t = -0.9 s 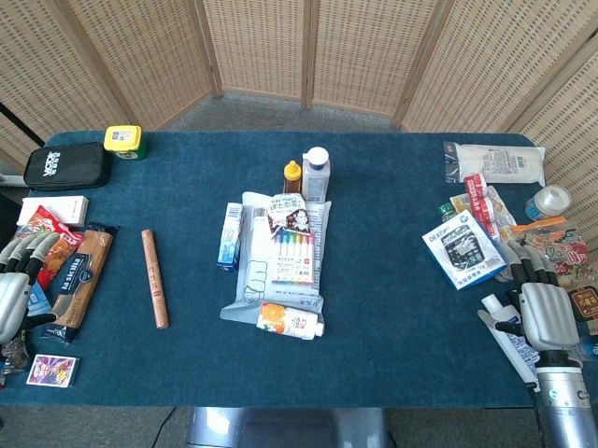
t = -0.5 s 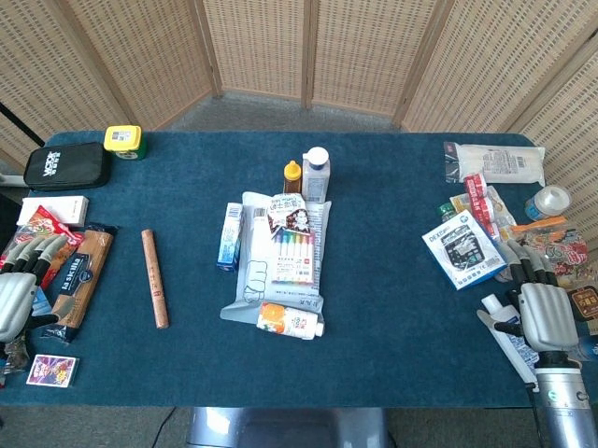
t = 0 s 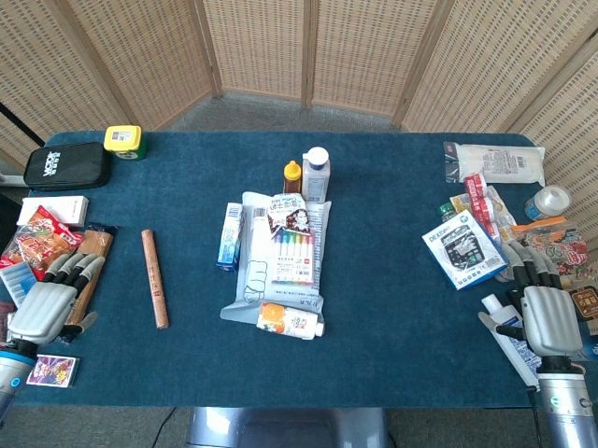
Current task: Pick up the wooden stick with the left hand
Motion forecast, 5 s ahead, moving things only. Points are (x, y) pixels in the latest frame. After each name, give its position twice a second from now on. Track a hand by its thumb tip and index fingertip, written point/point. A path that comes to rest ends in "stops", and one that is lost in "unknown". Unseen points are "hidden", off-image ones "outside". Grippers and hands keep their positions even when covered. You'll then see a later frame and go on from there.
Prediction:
wooden stick: (155, 279) (155, 279) (157, 278) (163, 271) (163, 266) (162, 266) (163, 264) (169, 259) (172, 257) (149, 281) (149, 277)
left robot hand: (95, 314)/(103, 259) (124, 317)/(138, 267) (149, 310)/(168, 265) (167, 295)/(186, 257) (166, 286)/(183, 245) (161, 294)/(179, 248) (169, 295)/(189, 251) (179, 287)/(198, 243) (183, 284)/(201, 241) (177, 286)/(181, 262) (175, 278)/(173, 259)
right robot hand: (479, 314)/(505, 245) (491, 318)/(519, 250) (506, 328)/(536, 256) (517, 335)/(549, 261) (517, 334)/(552, 264) (515, 334)/(551, 264) (517, 337)/(554, 267) (520, 338)/(558, 268) (519, 333)/(561, 268) stops

